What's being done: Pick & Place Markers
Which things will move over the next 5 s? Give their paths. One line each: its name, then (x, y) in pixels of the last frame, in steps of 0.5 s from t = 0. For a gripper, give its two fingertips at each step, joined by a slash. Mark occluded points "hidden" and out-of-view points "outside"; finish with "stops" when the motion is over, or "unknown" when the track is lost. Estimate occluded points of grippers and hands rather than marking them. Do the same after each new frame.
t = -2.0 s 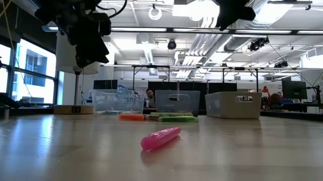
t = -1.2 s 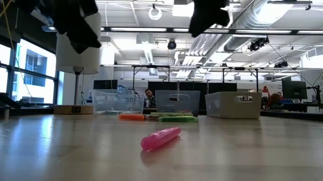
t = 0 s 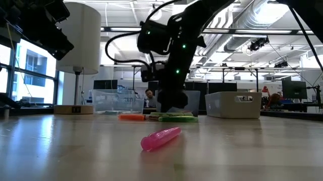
orange pen: (132, 117) (128, 118) (122, 118) stops
pale green highlighter: (172, 115) (178, 116) (179, 116) (177, 116) (180, 116) (182, 116) (186, 113) (164, 70) (173, 87) (178, 112) (178, 112)
robot's left gripper: (72, 45)/(66, 38) (72, 46)/(65, 39) (72, 46)/(66, 38) (73, 45)/(67, 37) (73, 44)/(67, 36) (73, 44)/(68, 36) (73, 44)/(68, 36) (73, 45)/(68, 37) (75, 46)/(70, 39) (79, 50)/(76, 43) (92, 69)/(88, 61)
robot's right gripper: (162, 112)/(162, 112) (165, 119)/(165, 119) (172, 93)/(172, 93) (172, 87)/(171, 86) (172, 106)/(169, 104) (181, 121)/(179, 120) (183, 117)/(182, 116) (151, 54)/(152, 55) (167, 86)/(170, 86) (171, 81)/(177, 83) (196, 55)/(200, 57)

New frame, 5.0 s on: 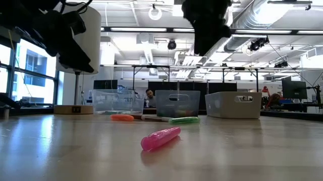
orange pen: (122, 118) (122, 118) (122, 118) (122, 118) (122, 118) (111, 118) (102, 119) stops
brown dry-erase marker: (151, 118) (151, 118) (151, 118) (151, 118) (151, 119) (151, 115) (156, 94) (154, 55) (134, 74) (122, 99) (119, 110)
robot's left gripper: (92, 69)/(88, 61) (111, 73)/(109, 67) (153, 88)/(144, 90) (161, 116)/(154, 119) (156, 122)/(152, 124) (160, 123)/(160, 123) (175, 100)/(175, 100) (172, 42)/(173, 41) (138, 75)/(139, 74) (127, 87)/(131, 86) (141, 63)/(144, 60)
robot's right gripper: (196, 55)/(200, 57) (228, 76)/(231, 78) (252, 69)/(251, 71) (255, 63)/(253, 65) (253, 63)/(252, 65) (252, 62)/(250, 63) (254, 61)/(252, 63) (240, 51)/(239, 53) (222, 42)/(224, 45) (214, 42)/(217, 45) (214, 41)/(216, 44)

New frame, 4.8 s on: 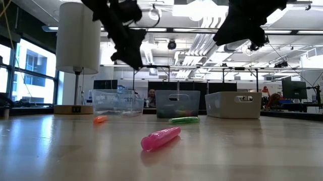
orange pen: (100, 119) (100, 119) (100, 119) (100, 119) (100, 119) (100, 119) (100, 119) (100, 119) (104, 118) (109, 118) (137, 99)
robot's left gripper: (138, 71)/(142, 69) (137, 69)/(137, 69) (126, 74)/(126, 74) (99, 65)/(99, 65) (74, 59)/(74, 59) (72, 69)/(71, 68) (104, 73)/(106, 67) (113, 88)/(121, 87) (91, 102)/(104, 102) (85, 129)/(98, 130) (117, 120)/(119, 120)
robot's right gripper: (214, 41)/(216, 44) (213, 40)/(214, 42) (207, 46)/(207, 48) (192, 105)/(188, 104) (192, 129)/(190, 127) (194, 95)/(194, 95) (214, 48)/(215, 49) (233, 84)/(234, 84) (231, 93)/(234, 93) (228, 89)/(232, 91) (229, 60)/(231, 63)

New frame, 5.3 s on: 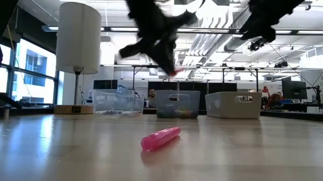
orange pen: (176, 72) hidden hidden hidden (219, 4) (227, 46) hidden hidden hidden hidden hidden
robot's left gripper: (166, 81)/(167, 80) (204, 13)/(206, 12) outside outside outside (203, 13)/(208, 5) (185, 6)/(185, 5) (135, 31)/(135, 31) (97, 47)/(97, 47) (82, 50)/(82, 50) (77, 43)/(77, 43)
robot's right gripper: (237, 34)/(239, 40) (244, 3)/(242, 13) outside outside outside (216, 42)/(216, 43) (225, 90)/(228, 91) (226, 66)/(228, 67) (216, 35)/(216, 35) (187, 27)/(187, 27) (178, 16)/(178, 16)

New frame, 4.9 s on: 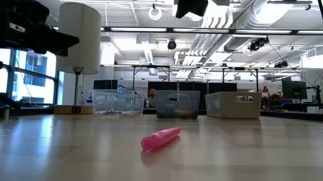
pink pen: (160, 139) (160, 139) (158, 138) (155, 136) (152, 118) (157, 54) (195, 72) (227, 88) hidden hidden hidden
robot's right gripper: (179, 18)/(179, 18) (174, 37)/(170, 39) (196, 106)/(177, 102) (178, 153)/(163, 147) (176, 139)/(174, 139) (159, 43)/(158, 44) (197, 59)/(198, 59) (226, 89)/(228, 89) (230, 93)/(235, 93) (227, 85)/(232, 86) (206, 24)/(206, 27)

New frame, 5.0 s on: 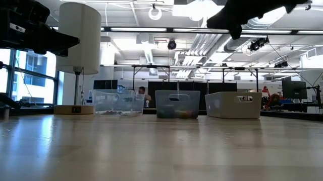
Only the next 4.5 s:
robot's right gripper: (206, 24)/(206, 27) (231, 53)/(231, 53) (251, 49)/(251, 49) (260, 37)/(260, 37) stops

